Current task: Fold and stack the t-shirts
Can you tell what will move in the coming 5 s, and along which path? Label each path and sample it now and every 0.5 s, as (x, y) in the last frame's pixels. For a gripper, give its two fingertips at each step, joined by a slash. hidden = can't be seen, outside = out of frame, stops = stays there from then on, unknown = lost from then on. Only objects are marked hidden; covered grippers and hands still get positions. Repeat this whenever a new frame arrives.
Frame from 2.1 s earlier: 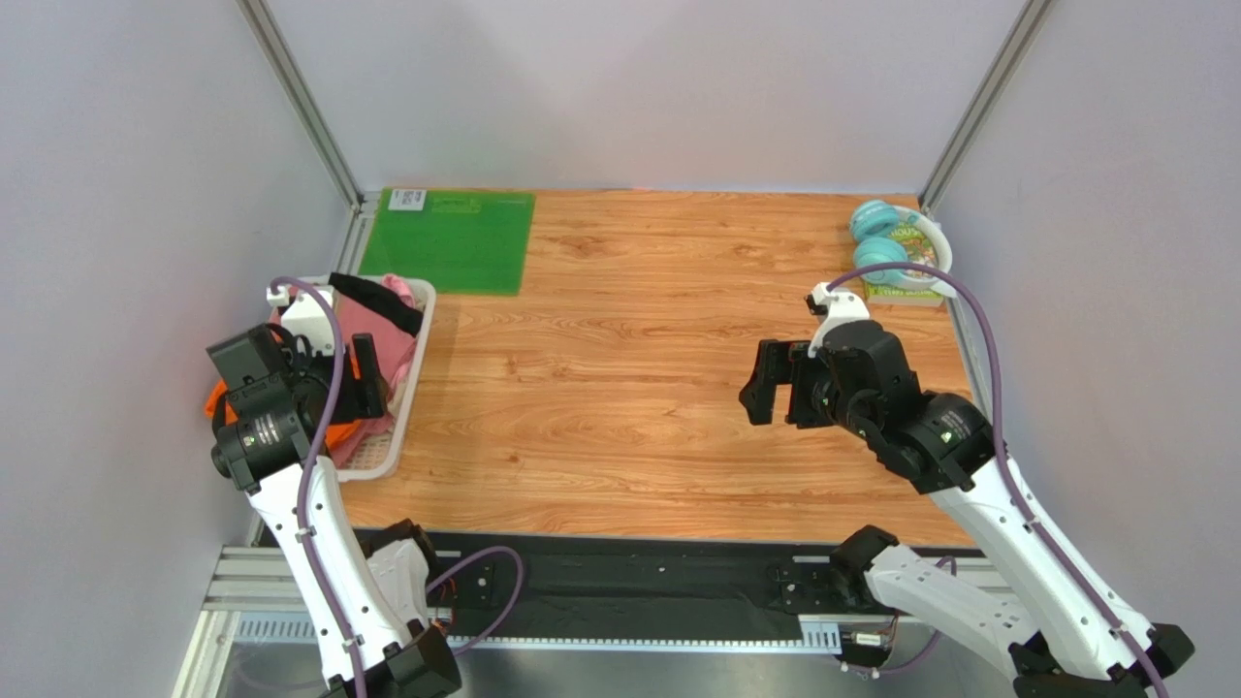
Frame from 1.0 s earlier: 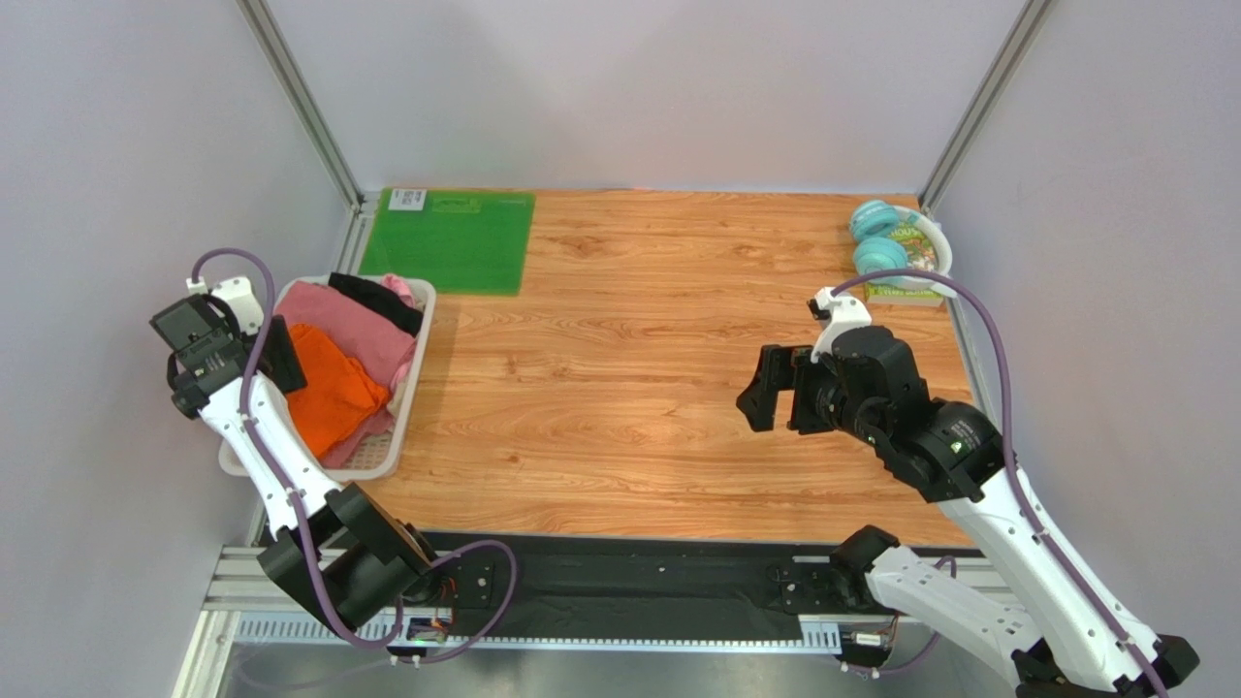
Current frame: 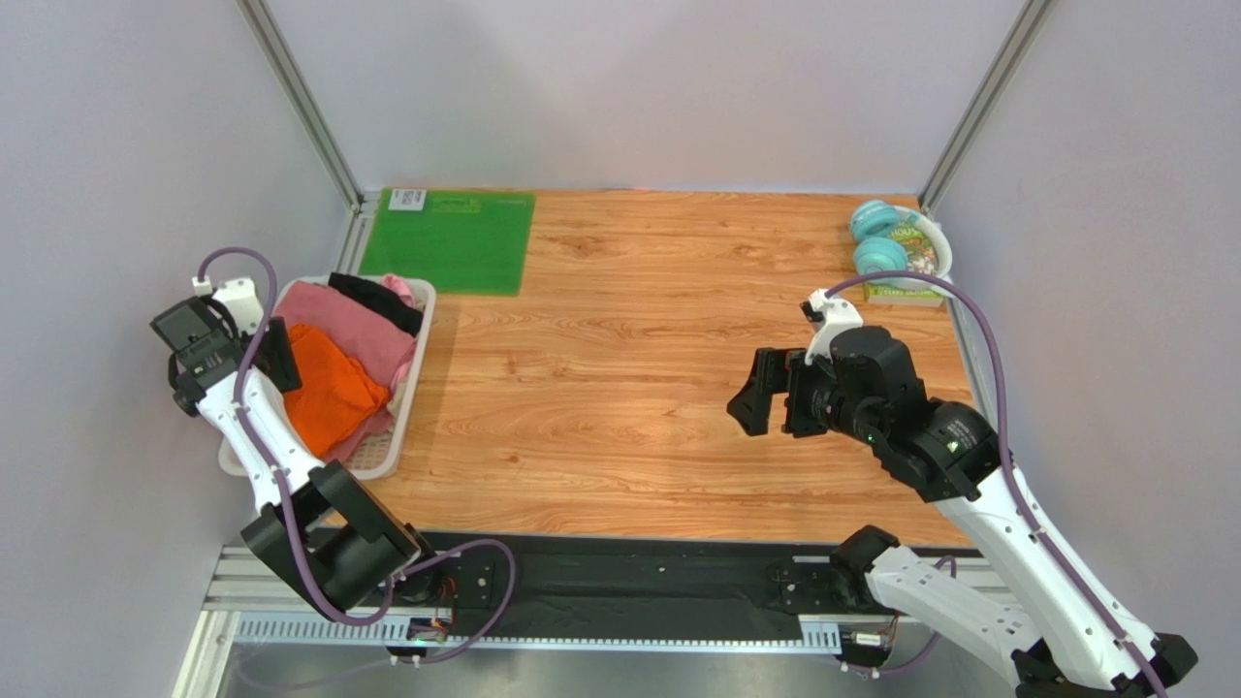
orange t-shirt: (306, 396) (316, 379) (374, 340) (497, 365) (621, 357) (613, 420) stops
robot's left gripper: (254, 387)/(290, 378) (290, 388)/(290, 388) (232, 193)/(232, 193) (518, 246)/(518, 246) (595, 210)/(595, 210) (582, 345)/(582, 345) (475, 317)/(511, 354) (525, 406)/(548, 435) (542, 423)/(565, 447) (549, 434)/(572, 454) (565, 441)/(565, 441)
robot's right gripper: (730, 408)/(785, 401) (738, 407)/(782, 402) (735, 411)/(788, 404) (757, 419)/(810, 411) (760, 417)/(814, 409) (765, 416)/(819, 408) (733, 437)/(783, 428) (637, 497)/(681, 469) (641, 490)/(679, 466) (642, 484)/(673, 467) (651, 477)/(651, 477)

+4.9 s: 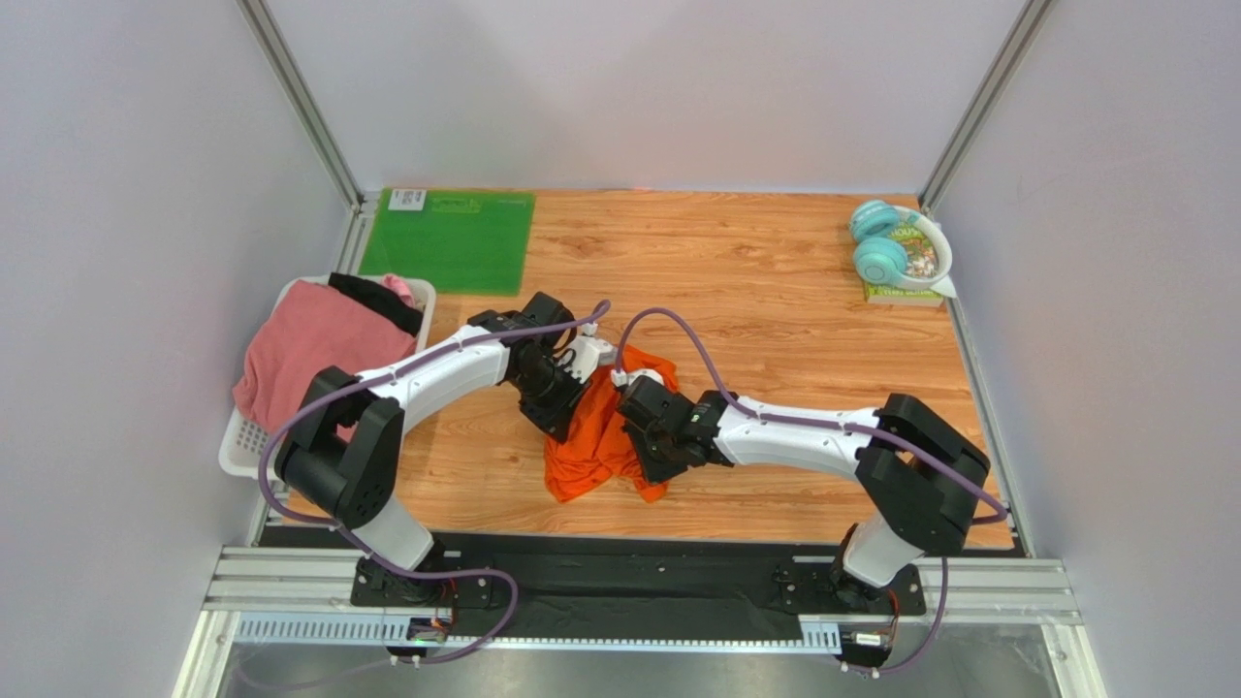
orange t-shirt: (613, 423) (611, 398) (602, 380) (555, 483) (542, 497) (549, 493) (549, 493) (549, 493) (552, 488) (564, 452) (586, 462)
robot's left gripper: (565, 441)/(565, 441) (545, 372)/(545, 372) (490, 304)/(490, 304) (484, 376)/(484, 376) (531, 427)/(531, 427) (508, 338)/(533, 360) (488, 437)/(510, 475) (486, 443)/(505, 472) (501, 448)/(501, 448) (518, 345)/(518, 345) (602, 335)/(605, 339)
robot's right gripper: (649, 476)/(649, 476) (700, 417)/(700, 417) (791, 367)/(791, 367) (879, 403)/(879, 403) (757, 401)/(759, 400) (682, 491)/(702, 481) (639, 510)/(652, 504) (620, 521)/(630, 516) (617, 520)/(620, 519) (607, 501)/(619, 494) (596, 465)/(608, 454)

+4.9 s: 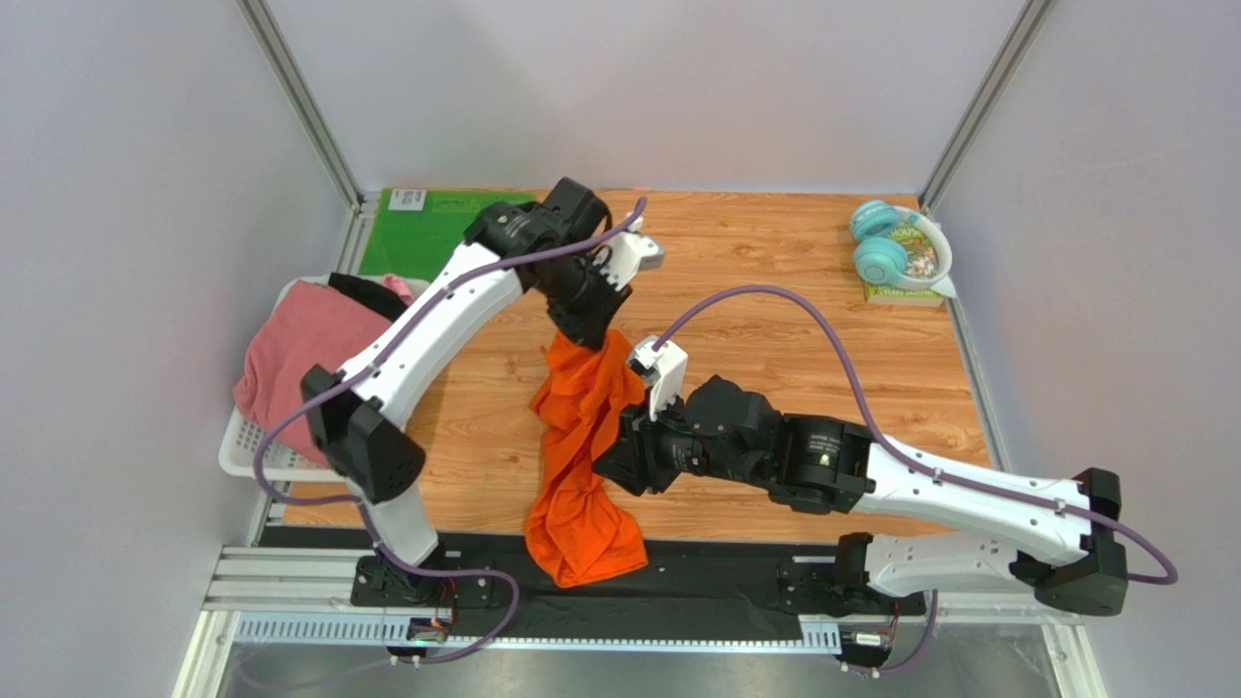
orange t-shirt: (586, 461) (591, 463) (591, 463) (591, 463) (594, 466) (595, 459) (590, 435) (589, 434) (589, 434) (603, 423) (623, 422)
robot's left gripper: (596, 343)/(599, 346) (561, 319)/(598, 358) (547, 393)/(578, 432) (560, 437)/(583, 475) (553, 465)/(574, 500) (557, 451)/(557, 451) (540, 402)/(542, 404) (503, 385)/(526, 428) (478, 405)/(505, 440) stops
robot's right gripper: (594, 466)/(606, 455) (605, 453)/(622, 442) (600, 337)/(613, 334) (591, 366)/(606, 362) (615, 383)/(624, 382) (656, 393)/(656, 393) (707, 422)/(707, 422) (673, 360)/(699, 364) (672, 387)/(688, 390) (698, 381)/(698, 381) (768, 367)/(768, 367)

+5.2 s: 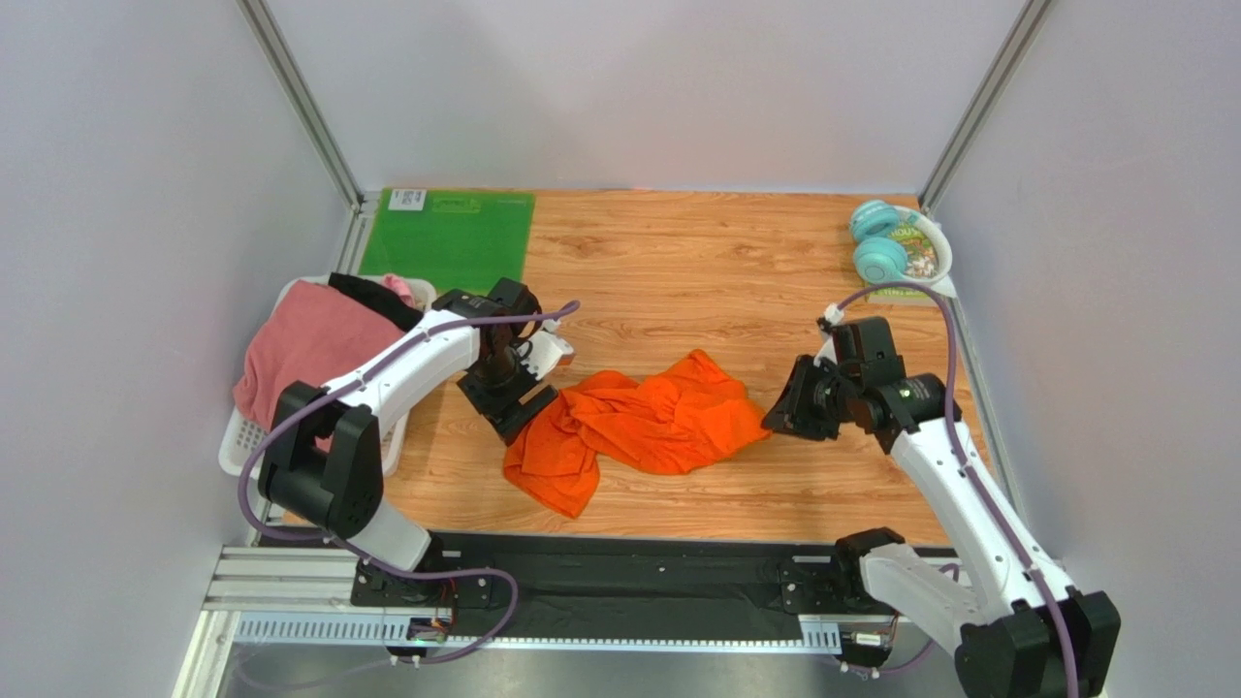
orange t-shirt: (632, 427) (642, 429) (642, 429) (643, 428) (644, 427) (651, 399) (659, 350) (661, 355) (657, 417) (648, 467) (644, 449)
robot's left gripper: (485, 414)/(511, 444) (494, 427)/(518, 454) (511, 457)/(515, 462) (517, 435)/(517, 435) (516, 435)/(516, 435) (510, 427)/(510, 427) (474, 292)/(474, 292) (441, 290)/(441, 290) (427, 307)/(427, 307) (447, 384)/(447, 384) (479, 404)/(479, 404)
robot's right gripper: (763, 424)/(769, 426) (750, 386)/(761, 391) (738, 380)/(746, 383) (717, 357)/(727, 361) (706, 363)/(718, 367) (708, 365)/(708, 365) (770, 240)/(770, 240) (827, 269)/(827, 269) (890, 380)/(890, 380) (864, 407)/(864, 407) (799, 308)/(799, 308)

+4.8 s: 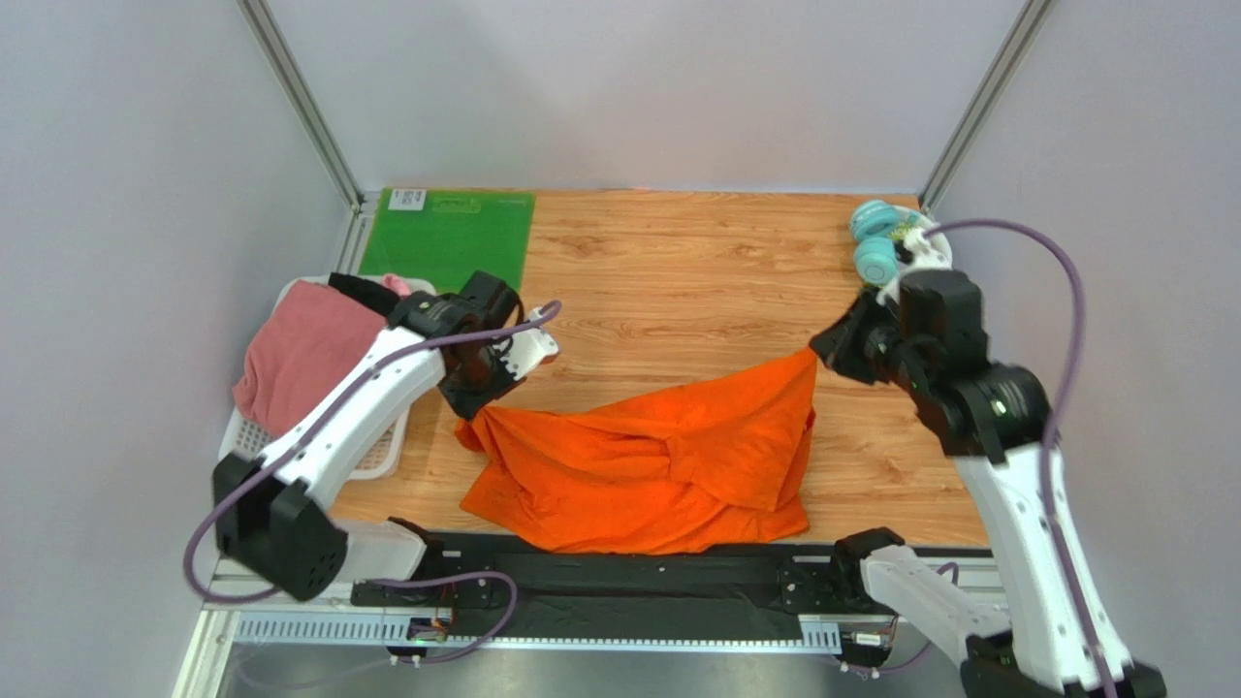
orange t-shirt: (650, 465) (638, 429) stops
robot's left gripper: (470, 415)/(470, 415) (483, 363)/(483, 363) (471, 352)/(483, 367) (460, 372)/(472, 385) (453, 347)/(465, 357) (458, 352)/(469, 362) (462, 367)/(474, 378) (469, 448)/(478, 462) (444, 488)/(453, 505) (455, 487)/(463, 503) (459, 484)/(468, 500)
robot's right gripper: (818, 342)/(818, 342) (794, 307)/(794, 307) (786, 290)/(806, 301) (763, 381)/(777, 388) (756, 407)/(768, 414) (753, 423)/(766, 430) (750, 433)/(765, 440) (755, 447)/(773, 454) (770, 471)/(795, 485) (781, 484)/(822, 511) (788, 490)/(816, 507)

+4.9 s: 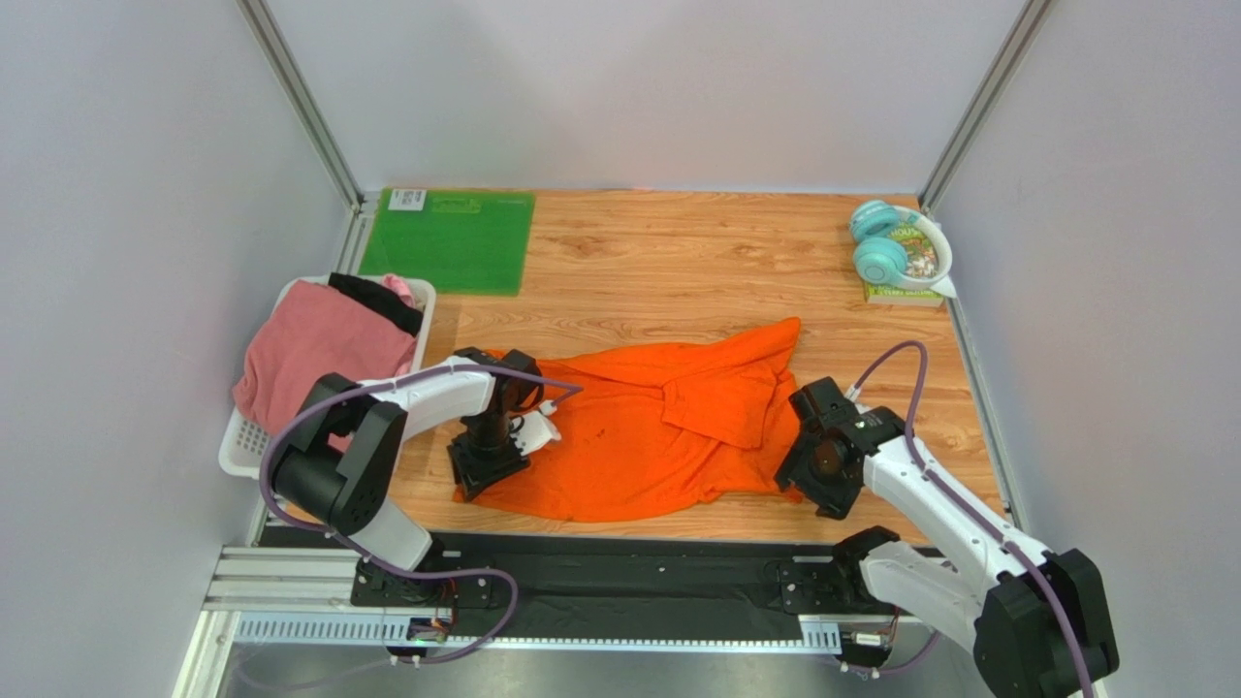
orange t-shirt: (634, 427) (632, 425) (632, 425) (632, 425) (631, 420) (643, 410) (673, 393) (693, 399) (680, 235) (657, 202) (670, 240)
robot's left gripper: (460, 484)/(468, 500) (452, 482)/(463, 504) (452, 478)/(466, 506) (453, 470)/(469, 493) (457, 485)/(457, 485) (465, 447)/(465, 447) (446, 380)/(446, 380) (458, 310)/(458, 310) (470, 152)/(470, 152) (408, 95)/(408, 95) (443, 177)/(443, 177)
robot's right gripper: (786, 491)/(818, 510) (788, 485)/(815, 500) (792, 485)/(805, 492) (792, 485)/(804, 492) (796, 487)/(796, 487) (799, 461)/(799, 461) (865, 393)/(865, 393) (834, 322)/(834, 322) (831, 95)/(831, 95) (845, 128)/(845, 129) (869, 140)/(869, 140)

